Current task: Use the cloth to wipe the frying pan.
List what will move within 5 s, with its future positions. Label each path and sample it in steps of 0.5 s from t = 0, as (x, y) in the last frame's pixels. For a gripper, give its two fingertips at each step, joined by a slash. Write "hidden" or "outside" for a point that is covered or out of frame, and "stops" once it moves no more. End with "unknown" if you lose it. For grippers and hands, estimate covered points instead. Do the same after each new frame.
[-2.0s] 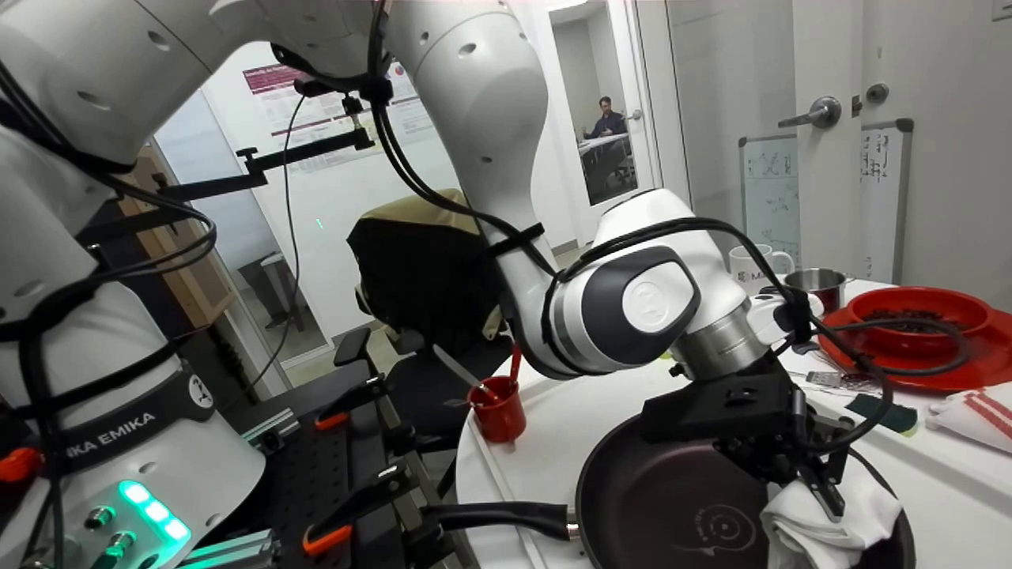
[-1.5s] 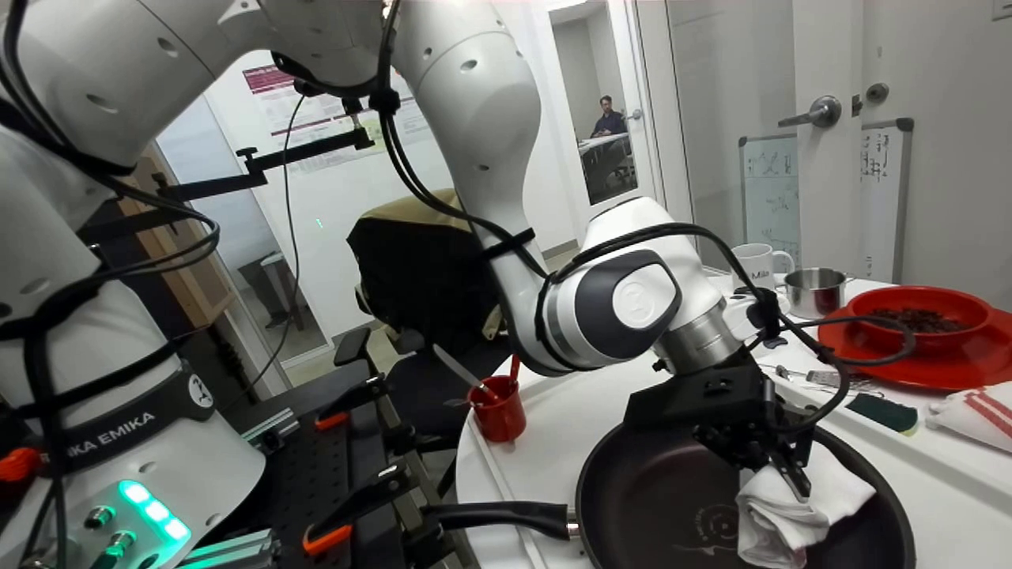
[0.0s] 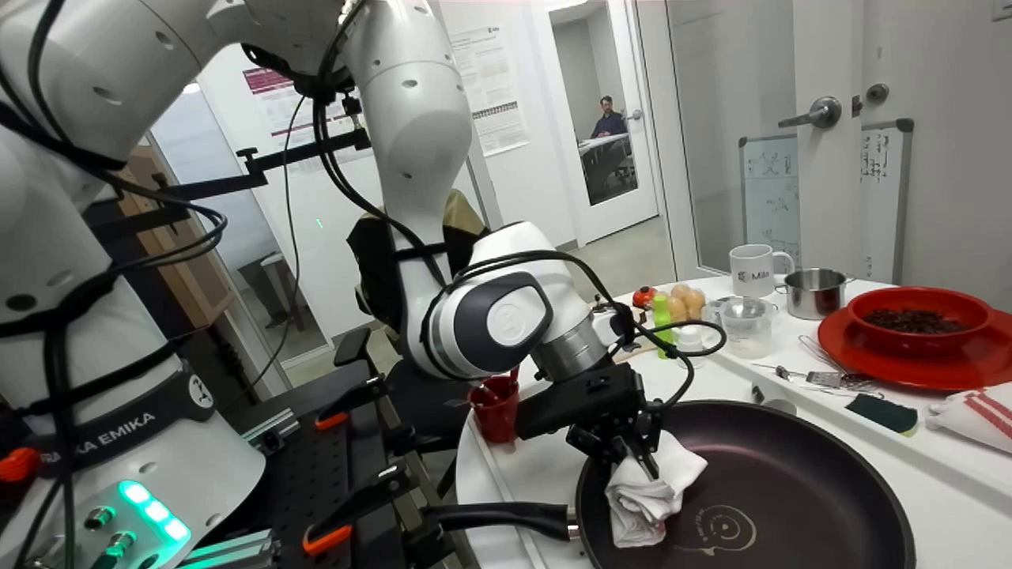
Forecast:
white cloth with red stripes: (650, 490) (671, 492) (693, 494) (746, 510) (803, 522) (853, 530) (825, 533) (774, 523) (712, 513) (688, 514) (677, 518)
gripper: (653, 477)/(642, 479) (638, 486)/(628, 489) (688, 474)/(677, 477) (745, 501)/(732, 503) (811, 516)/(795, 517) (852, 530)/(835, 529) (830, 543)/(814, 542) (770, 522)/(757, 522) (709, 502)/(697, 503) (660, 502)/(649, 504) (655, 506)/(644, 508)

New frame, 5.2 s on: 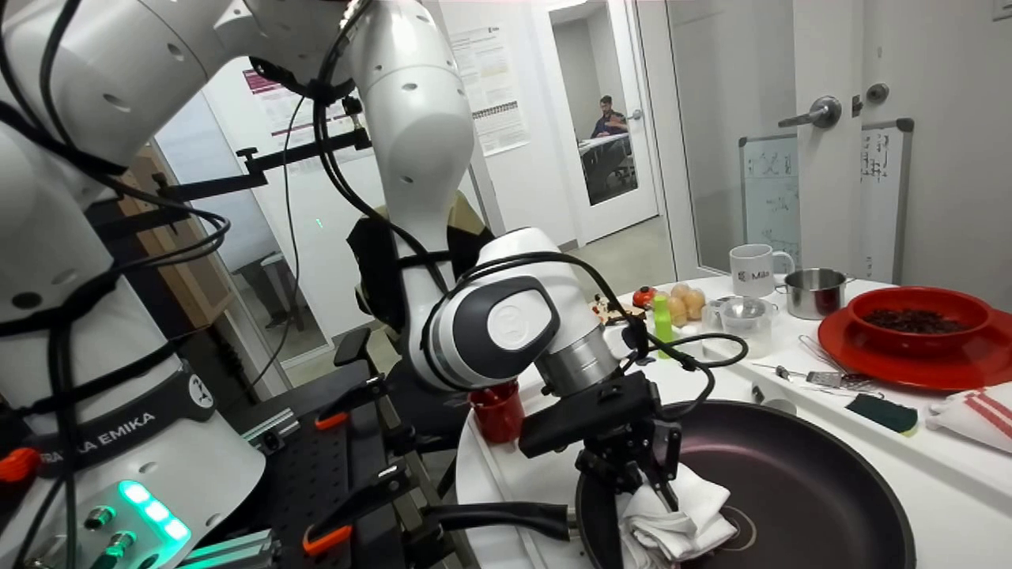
white cloth with red stripes: (672, 520) (726, 538) (775, 550) (819, 538) (809, 523) (789, 504) (765, 487) (738, 480) (702, 482) (665, 503) (685, 534)
gripper: (670, 510)/(658, 513) (721, 537)/(708, 539) (770, 558)/(755, 559) (814, 538)/(798, 539) (807, 523)/(793, 523) (788, 495)/(775, 496) (763, 474)/(751, 476) (732, 469)/(721, 472) (696, 473)/(685, 476) (660, 490)/(650, 494) (681, 526)/(669, 529)

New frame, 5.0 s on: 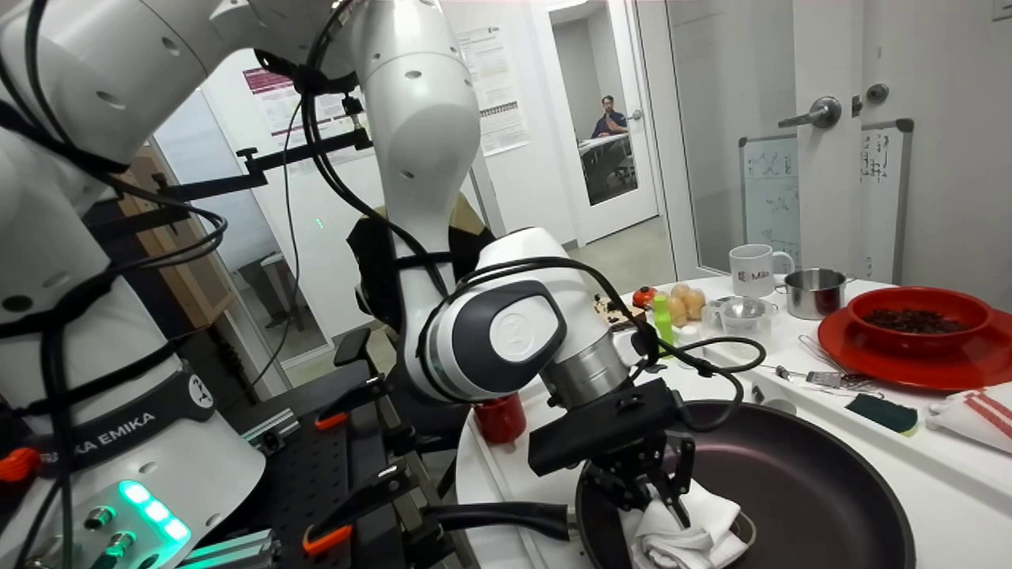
white cloth with red stripes: (685, 534) (739, 545) (794, 556) (808, 541) (809, 514) (782, 496) (763, 485) (738, 480) (709, 475) (700, 432) (651, 390)
gripper: (681, 526)/(669, 529) (736, 553)/(722, 556) (788, 566)/(772, 567) (809, 548)/(793, 549) (810, 509)/(795, 510) (779, 481)/(766, 483) (762, 476)/(751, 478) (732, 473)/(721, 475) (704, 471)/(693, 474) (707, 410)/(697, 413) (665, 340)/(656, 345)

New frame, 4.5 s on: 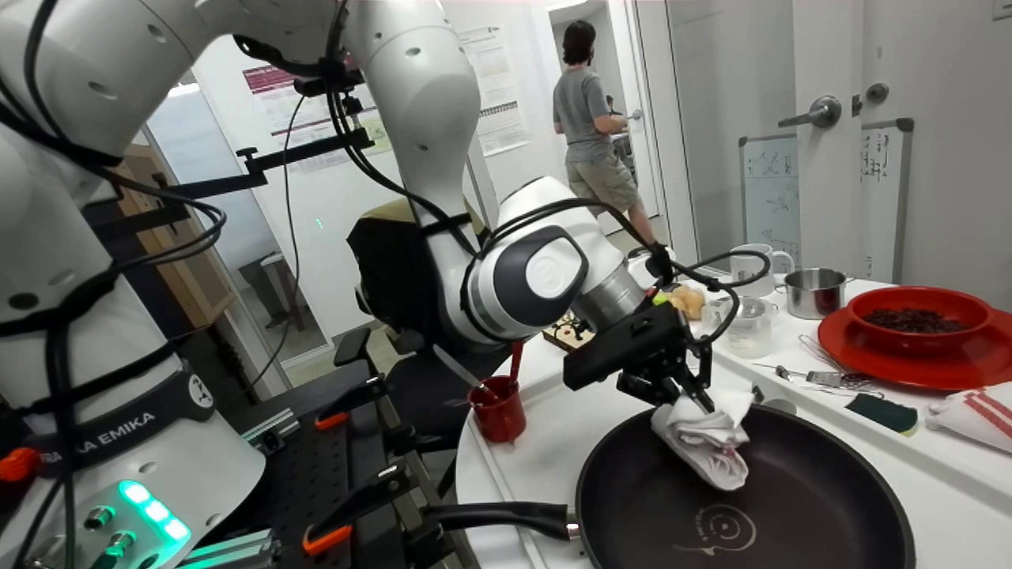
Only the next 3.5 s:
white cloth with red stripes: (704, 435) (655, 392) (610, 354) (602, 354) (626, 391) (638, 397) stops
gripper: (707, 416)/(697, 419) (669, 344)/(660, 348) (613, 336)/(605, 341) (603, 326)/(596, 330) (619, 335)/(598, 349) (641, 347)/(595, 375) (644, 371)/(592, 398) (641, 369)/(587, 396)

